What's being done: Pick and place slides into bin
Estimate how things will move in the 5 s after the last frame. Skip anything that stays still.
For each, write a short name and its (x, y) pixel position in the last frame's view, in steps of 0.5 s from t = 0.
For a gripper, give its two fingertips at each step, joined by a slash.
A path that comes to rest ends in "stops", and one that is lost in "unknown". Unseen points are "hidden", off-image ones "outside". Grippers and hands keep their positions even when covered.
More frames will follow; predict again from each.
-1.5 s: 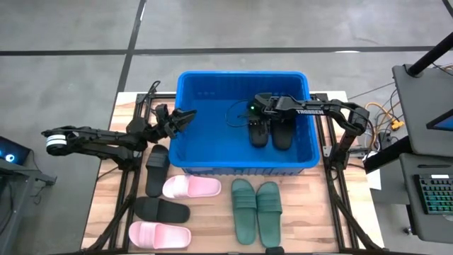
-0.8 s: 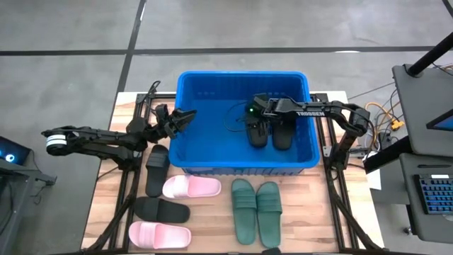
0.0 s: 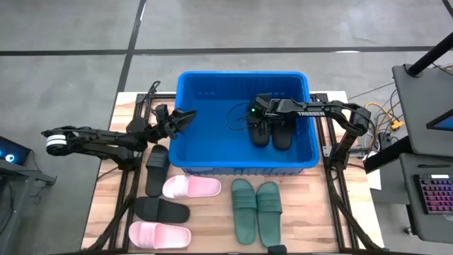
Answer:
robot's right gripper: (259, 113)/(259, 113) (264, 119)/(264, 113) (255, 122)/(256, 116) (261, 131)/(261, 130) (263, 138)/(263, 138) (262, 137)/(262, 137) (244, 116)/(244, 116) (240, 120)/(240, 120) (245, 119)/(245, 119) (247, 115)/(247, 115) (235, 101)/(235, 101)

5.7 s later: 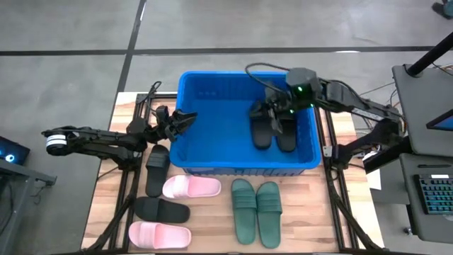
green slide: (244, 211) (244, 211) (244, 211) (244, 211) (244, 211) (244, 211) (244, 211) (243, 209) (243, 209) (245, 207) (247, 199)
robot's right gripper: (248, 117)/(248, 117) (258, 148)/(257, 145) (270, 187)/(265, 176) (279, 215)/(276, 204) (262, 211)/(262, 200) (247, 215)/(246, 205) (243, 206)/(243, 196) (243, 209)/(241, 199) (241, 204)/(241, 195) (242, 197)/(242, 197) (244, 184)/(244, 184)

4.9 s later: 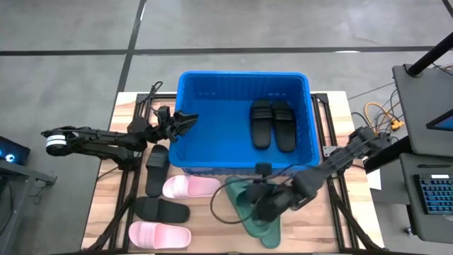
green slide: (247, 206) (247, 172) (248, 137) (245, 108) (242, 112) (237, 120) (238, 119) (240, 122) stops
robot's left gripper: (198, 116)/(196, 120) (198, 117)/(195, 122) (177, 106)/(175, 113) (173, 108)/(171, 115) (174, 109)/(173, 116) stops
robot's right gripper: (243, 188)/(243, 188) (254, 148)/(254, 147) (250, 119)/(250, 119) (247, 94)/(248, 93) (239, 100)/(239, 99) (234, 110)/(234, 110) (238, 110)/(238, 110) (239, 114)/(239, 114) (240, 111)/(240, 111) (242, 114)/(242, 110) (246, 115)/(246, 108)

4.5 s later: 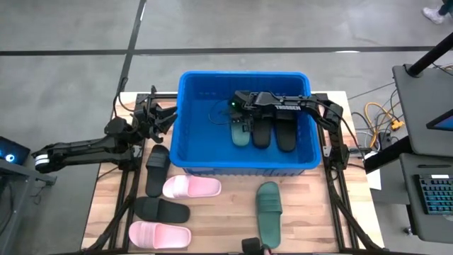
robot's left gripper: (175, 108)/(175, 114) (175, 108)/(175, 114) (176, 109)/(176, 115) (181, 110)/(181, 116) (185, 111)/(185, 115) stops
robot's right gripper: (242, 114)/(242, 110) (246, 115)/(246, 108) (237, 101)/(240, 95) (252, 114)/(253, 108) (276, 172)/(276, 166) (276, 209)/(276, 203) (271, 220)/(272, 209) (271, 216)/(271, 206) (270, 211)/(271, 203) (271, 205)/(271, 205) (267, 199)/(267, 199)

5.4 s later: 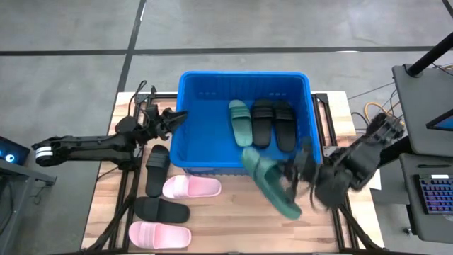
green slide: (271, 183) (251, 147) (231, 116) (219, 109) (219, 117) (220, 118) stops
robot's left gripper: (187, 111)/(185, 115) (172, 108)/(168, 114) (165, 103)/(166, 110) (153, 99)/(155, 106) (146, 100)/(148, 107) (141, 100)/(144, 106) stops
robot's right gripper: (270, 161)/(270, 161) (255, 118)/(256, 118) (235, 99)/(235, 99) (221, 95)/(221, 95) (218, 105)/(218, 104) (217, 108)/(217, 107) (219, 106)/(219, 106) (221, 109)/(222, 108) (220, 110)/(222, 103) (220, 113)/(222, 105) (209, 112)/(212, 104)

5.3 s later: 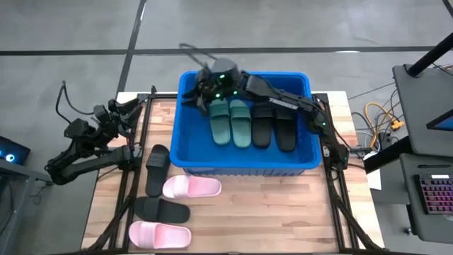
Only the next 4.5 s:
robot's left gripper: (142, 101)/(145, 107) (143, 100)/(146, 105) (142, 98)/(145, 102) (157, 109)/(154, 114) (134, 104)/(126, 113) (149, 109)/(140, 118) (163, 121)/(159, 124) (163, 125)/(160, 129) (178, 122)/(175, 128) (163, 146)/(164, 150)
robot's right gripper: (183, 101)/(184, 95) (223, 75)/(224, 68) (260, 93)/(260, 89) (267, 111)/(267, 108) (268, 125)/(267, 122) (269, 126)/(268, 122) stops

